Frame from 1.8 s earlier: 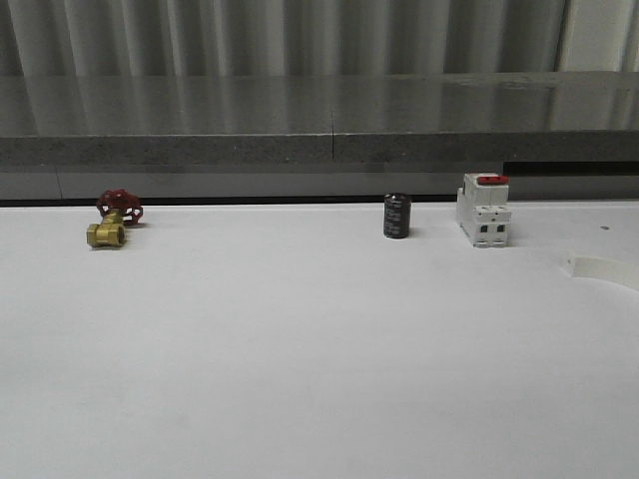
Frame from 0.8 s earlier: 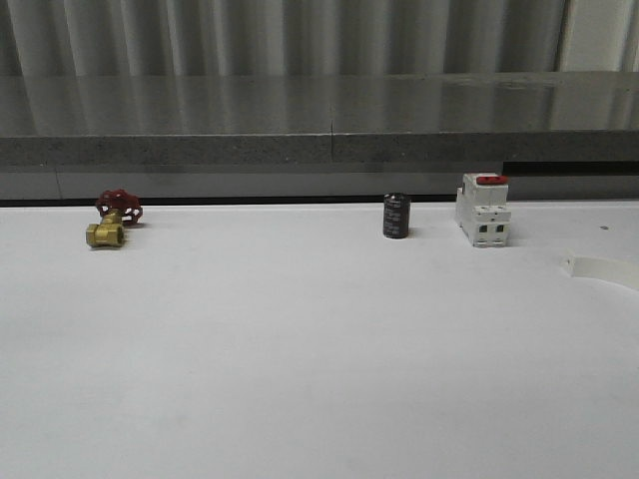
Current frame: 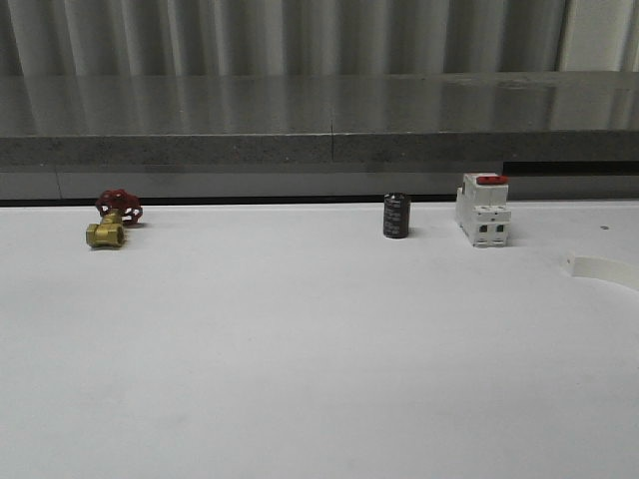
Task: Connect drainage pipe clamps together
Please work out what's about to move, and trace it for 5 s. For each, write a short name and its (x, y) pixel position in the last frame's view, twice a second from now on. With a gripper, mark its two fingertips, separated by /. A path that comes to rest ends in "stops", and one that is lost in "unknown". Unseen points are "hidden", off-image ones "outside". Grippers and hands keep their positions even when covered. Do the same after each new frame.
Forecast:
white half-ring pipe clamp: hidden hidden hidden hidden hidden hidden hidden hidden hidden (6, 205) (101, 225)
robot's left gripper: outside outside outside outside outside outside outside outside outside outside (115, 213)/(131, 210)

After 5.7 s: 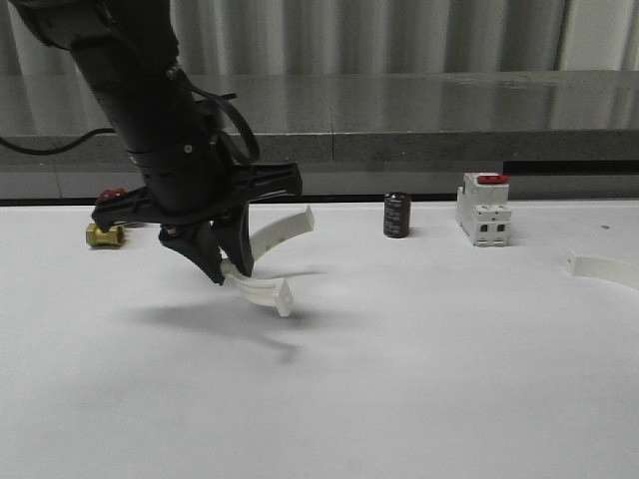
white half-ring pipe clamp: (268, 261) (262, 285) (262, 285) (263, 292) (264, 298) stops
robot's left gripper: (232, 279)/(247, 276) (228, 302)/(244, 299) (228, 301)/(244, 299) (222, 304)/(261, 298) (216, 291)/(273, 286) (176, 129)/(233, 130) outside outside outside outside outside

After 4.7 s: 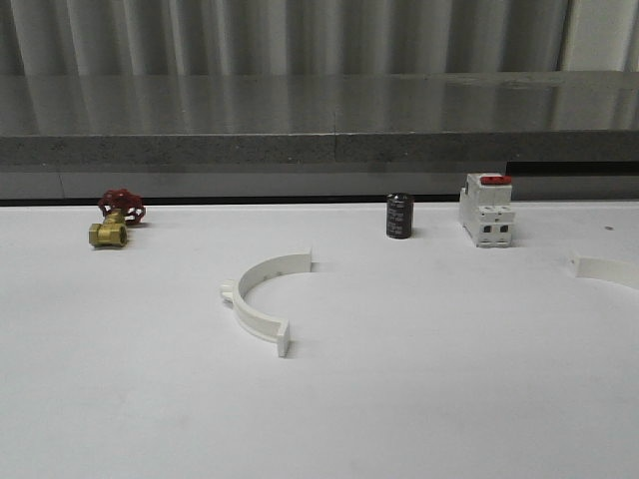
white half-ring pipe clamp: (632, 296) (632, 296) (632, 296) (632, 296) (632, 296) (632, 296) (635, 295) (637, 294) (568, 269) (480, 238) (405, 245)
robot's right gripper: outside outside outside outside outside outside outside outside outside (506, 225)/(532, 230) (408, 242)/(432, 245)

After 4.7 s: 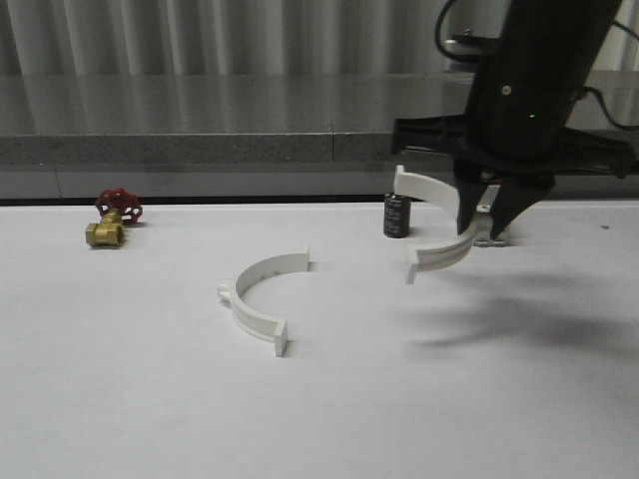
white half-ring pipe clamp: (445, 226) (378, 258) (348, 289) (343, 299) (339, 297) (336, 297) stops
robot's right gripper: (467, 228)/(493, 232) (386, 253)/(409, 257) (370, 294)/(394, 299) (368, 302)/(391, 307) (364, 299)/(387, 304) (362, 303)/(385, 308) (360, 302)/(383, 308) (343, 296)/(393, 309) (333, 257)/(384, 267) (433, 96)/(489, 100) outside

